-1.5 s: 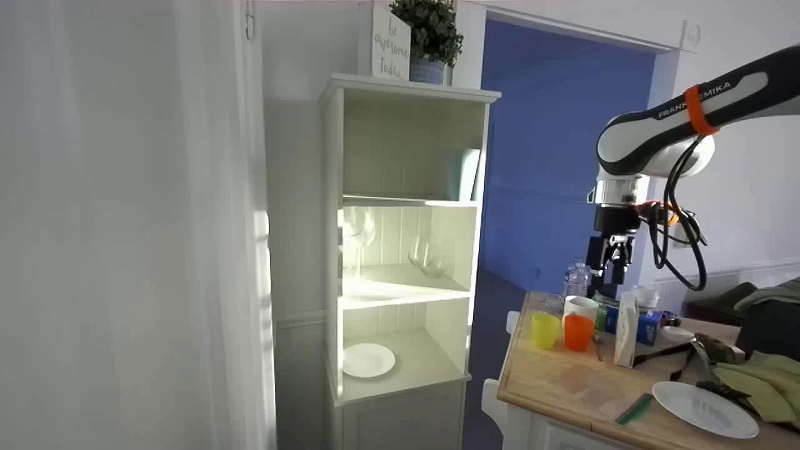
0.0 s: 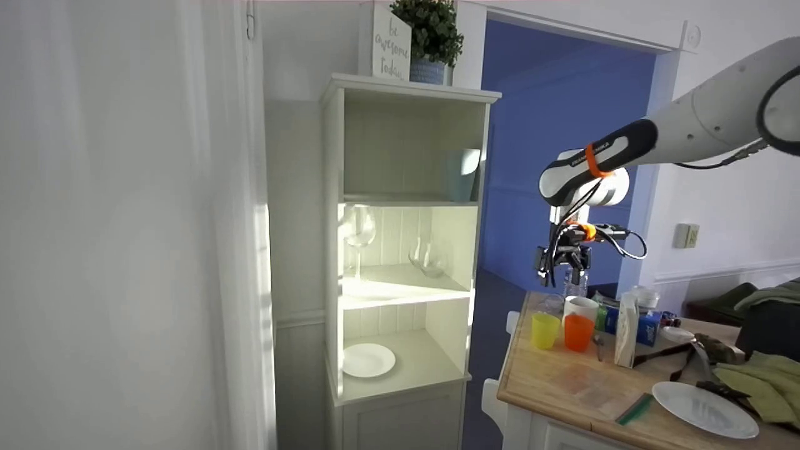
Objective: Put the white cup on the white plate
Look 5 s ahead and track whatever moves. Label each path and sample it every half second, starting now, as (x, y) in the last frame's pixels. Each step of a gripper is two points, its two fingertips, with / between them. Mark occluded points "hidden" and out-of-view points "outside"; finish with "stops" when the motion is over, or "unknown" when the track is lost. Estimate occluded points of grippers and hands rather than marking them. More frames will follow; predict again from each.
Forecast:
white mug: (579, 314) (579, 314) (579, 314) (579, 314) (579, 314) (579, 314) (579, 314) (579, 314) (584, 307) (592, 283) (627, 259)
gripper: (575, 284)/(546, 286) (575, 298)/(545, 297) (574, 296)/(545, 293) (574, 300)/(545, 297) (575, 303)/(546, 300) (574, 305)/(547, 302) (567, 309)/(554, 308) (568, 310)/(565, 310) (572, 302)/(569, 301) (577, 275)/(574, 275) (611, 250)/(607, 250)

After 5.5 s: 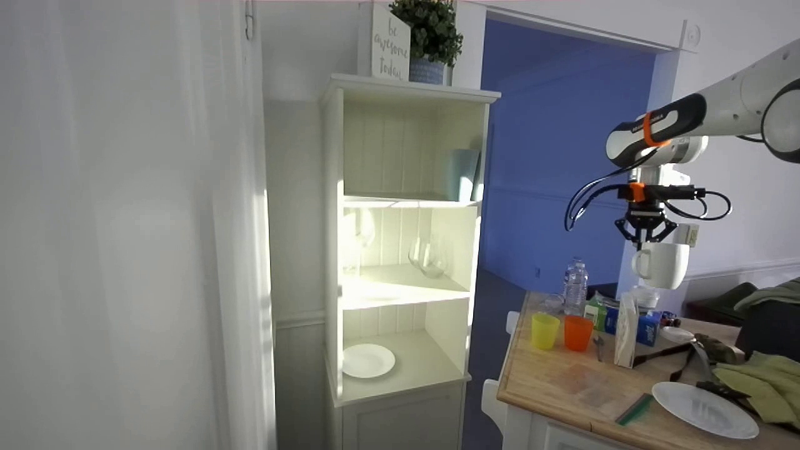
white mug: (662, 265) (643, 303) (645, 318) (660, 333) (675, 348) (703, 359) (706, 366) (701, 372) (701, 381) (704, 392) (704, 392)
gripper: (646, 256)/(641, 256) (626, 297)/(621, 296) (626, 307)/(622, 306) (627, 308)/(622, 308) (652, 331)/(647, 330) (685, 344)/(680, 342) (683, 348)/(678, 346) (678, 354)/(673, 353) (679, 361)/(674, 360) (681, 373)/(676, 371) (682, 374)/(676, 372)

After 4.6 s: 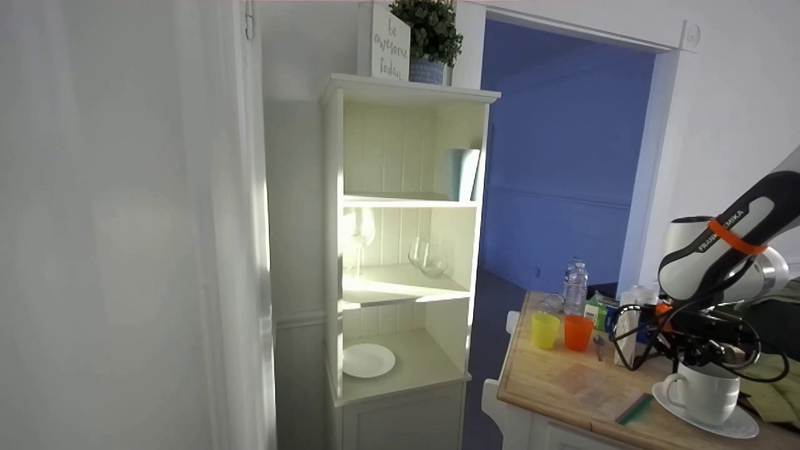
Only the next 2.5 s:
gripper: (681, 375)/(676, 373) (682, 373)/(676, 371) (680, 371)/(674, 369) (688, 369)/(664, 361) (712, 358)/(664, 345) (733, 303)/(683, 298)

